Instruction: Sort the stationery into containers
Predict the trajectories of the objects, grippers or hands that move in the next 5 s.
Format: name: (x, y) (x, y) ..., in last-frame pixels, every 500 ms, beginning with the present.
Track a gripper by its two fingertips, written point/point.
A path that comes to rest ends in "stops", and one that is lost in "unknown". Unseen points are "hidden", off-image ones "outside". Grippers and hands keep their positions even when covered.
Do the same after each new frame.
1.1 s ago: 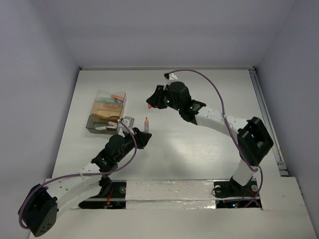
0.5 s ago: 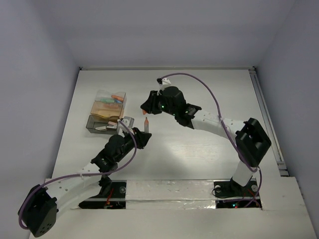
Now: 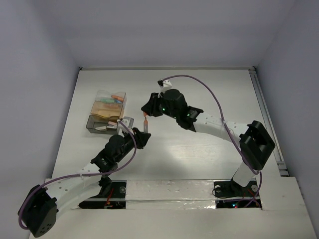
grey highlighter body with orange tip: (146, 126) (146, 126) (146, 127) (145, 127) (145, 127) (145, 127) (145, 127) (145, 127) (144, 128) (144, 132) (135, 121)
orange highlighter cap: (145, 114) (145, 114) (144, 117) (145, 120) (144, 121) (145, 121) (145, 121) (145, 120) (145, 121) (145, 124) (134, 112)
robot's left gripper: (148, 133)/(150, 133) (148, 133)/(150, 133) (148, 132)/(149, 133) (146, 133)/(148, 134) (146, 133)/(148, 133) (146, 133)/(148, 133) (147, 132)/(149, 133) (146, 132)/(148, 132) (145, 132)/(147, 133) (143, 129)/(148, 130) (108, 119)/(122, 120)
robot's right gripper: (143, 107)/(146, 106) (142, 107)/(145, 107) (141, 109)/(144, 109) (142, 113)/(145, 112) (141, 114)/(144, 114) (142, 115)/(144, 114) (143, 115)/(146, 115) (142, 115)/(146, 115) (143, 117)/(146, 117) (143, 118)/(146, 118) (136, 101)/(139, 101)

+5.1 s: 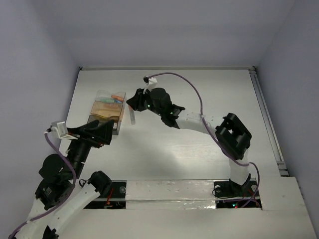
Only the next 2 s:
grey highlighter body with orange tip: (132, 116) (113, 105) (112, 108) (110, 112) (110, 114)
orange highlighter cap: (130, 107) hidden hidden hidden (103, 113)
robot's left gripper: (99, 119)/(114, 119) (87, 126)/(103, 124) (87, 126)/(103, 124) (85, 126)/(101, 124) (88, 125)/(105, 122)
robot's right gripper: (128, 100)/(131, 99) (104, 95)/(106, 92) (104, 102)/(106, 99) (103, 113)/(109, 104) (123, 107)/(133, 96)

